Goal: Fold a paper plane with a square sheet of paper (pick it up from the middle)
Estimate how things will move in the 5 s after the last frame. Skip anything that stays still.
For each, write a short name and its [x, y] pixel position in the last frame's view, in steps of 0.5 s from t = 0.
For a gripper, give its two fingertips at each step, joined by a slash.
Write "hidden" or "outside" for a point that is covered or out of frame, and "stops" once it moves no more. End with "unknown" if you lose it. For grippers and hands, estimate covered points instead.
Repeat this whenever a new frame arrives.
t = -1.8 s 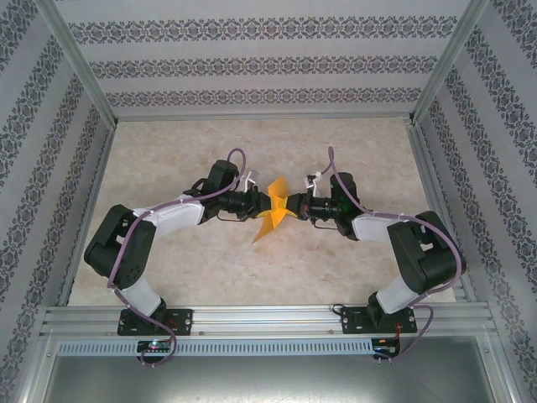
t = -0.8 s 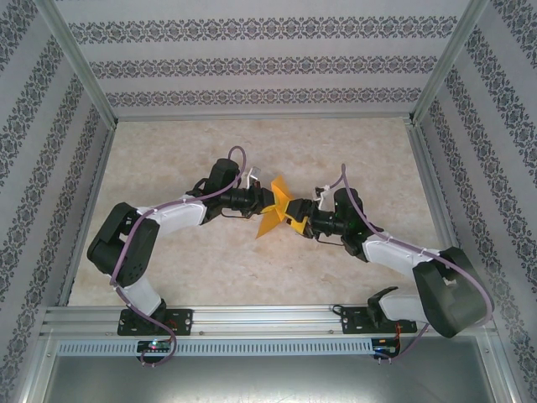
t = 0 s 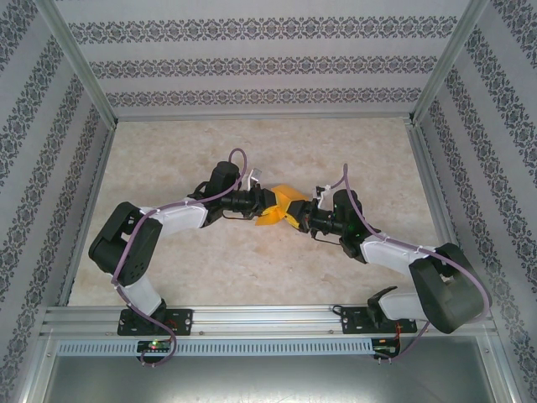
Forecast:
orange paper sheet: [279, 205] [295, 201] [312, 196] [303, 202] [287, 218] [281, 224] [280, 223] [280, 223] [279, 224] [276, 223] [274, 222]
robot's left gripper: [279, 206]/[281, 204] [276, 210]/[282, 205] [271, 211]/[279, 204] [252, 204]/[260, 196] [222, 215]/[233, 206] [219, 227]/[231, 219] [257, 214]/[267, 211] [269, 220]/[277, 219] [267, 225]/[274, 224] stops
robot's right gripper: [282, 210]/[284, 214] [286, 217]/[286, 218] [305, 215]/[307, 216] [314, 225]/[316, 225] [276, 238]/[282, 234] [270, 232]/[282, 228] [299, 236]/[313, 236] [292, 234]/[302, 235] [292, 236]/[298, 238] [289, 233]/[290, 234] [282, 232]/[283, 232]

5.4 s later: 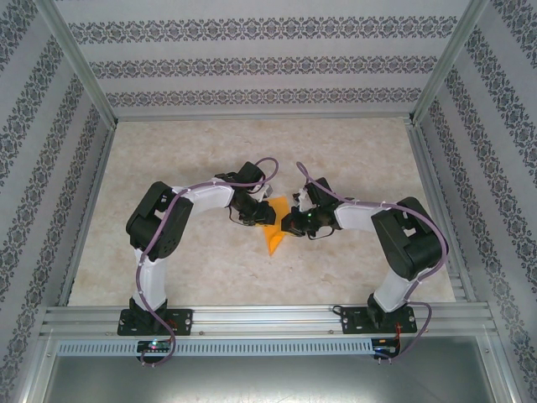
robot's left gripper: [267, 225]/[273, 225] [267, 226]/[274, 225] [267, 226]/[275, 225] [263, 216]/[272, 215] [256, 228]/[266, 227] [258, 230]/[268, 228] [261, 229]/[271, 228] [263, 230]/[273, 229] [271, 228]/[277, 227] stops
robot's right gripper: [280, 230]/[281, 230] [278, 229]/[278, 229] [279, 231]/[280, 231] [278, 232]/[280, 233] [273, 228]/[280, 231] [270, 226]/[279, 231] [273, 225]/[282, 231] [276, 220]/[285, 227] [279, 221]/[285, 226] [279, 222]/[284, 227] [282, 219]/[288, 223]

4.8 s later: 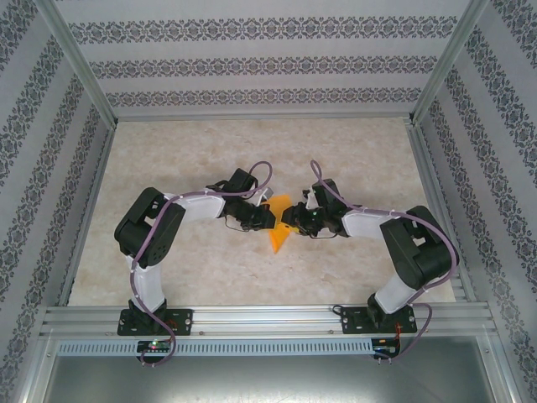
robot's right gripper: [281, 221]/[287, 225] [282, 213]/[288, 217] [282, 216]/[289, 219] [283, 217]/[289, 220] [283, 214]/[290, 216] [281, 211]/[287, 213] stops

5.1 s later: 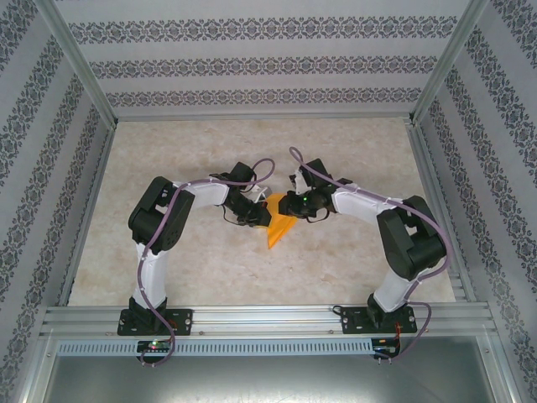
robot's left gripper: [270, 227]/[270, 227] [270, 227]/[271, 227] [270, 227]/[271, 227] [270, 227]/[271, 227] [269, 225]/[273, 225] [263, 215]/[271, 215] [271, 231]/[278, 232] [274, 239]/[280, 239] [274, 239]/[279, 240] stops
robot's right gripper: [280, 212]/[284, 213] [282, 221]/[285, 221] stops

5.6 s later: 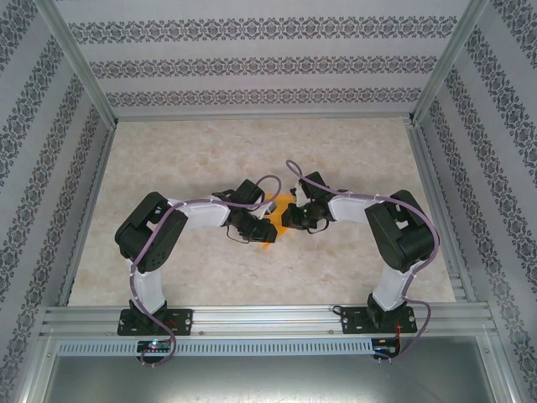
robot's left gripper: [270, 241]/[275, 241] [269, 241]/[273, 241] [269, 241]/[272, 242] [269, 241]/[272, 242] [270, 241]/[273, 242] [270, 241]/[273, 242] [271, 241]/[274, 242] [269, 240]/[273, 241] [263, 244]/[266, 245] [256, 248]/[259, 249] [273, 236]/[276, 236]
robot's right gripper: [283, 225]/[285, 225] [288, 224]/[291, 225] [279, 231]/[279, 231] [279, 233]/[279, 233] [290, 228]/[291, 228] [304, 223]/[304, 223] [290, 229]/[291, 229] stops

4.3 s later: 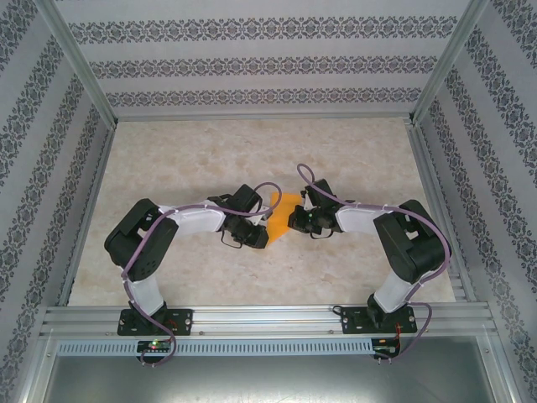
orange paper sheet: [282, 214] [282, 214] [283, 215] [286, 212] [289, 209] [290, 208] stops
robot's left gripper: [261, 245]/[264, 246] [263, 237]/[267, 237] [275, 243]/[279, 244] [273, 244]/[276, 244] [272, 244]/[275, 244] [271, 244]/[274, 244] [280, 215]/[287, 216] [282, 217]/[288, 217] [279, 220]/[283, 220] stops
robot's right gripper: [291, 225]/[291, 225] [291, 224]/[291, 225] [290, 225]/[290, 225] [291, 225]/[291, 225] [300, 217]/[300, 217] [305, 213]/[305, 213] [306, 203]/[310, 205] [309, 204]/[315, 207] [307, 209]/[314, 212] [301, 208]/[308, 211] [304, 206]/[311, 210]

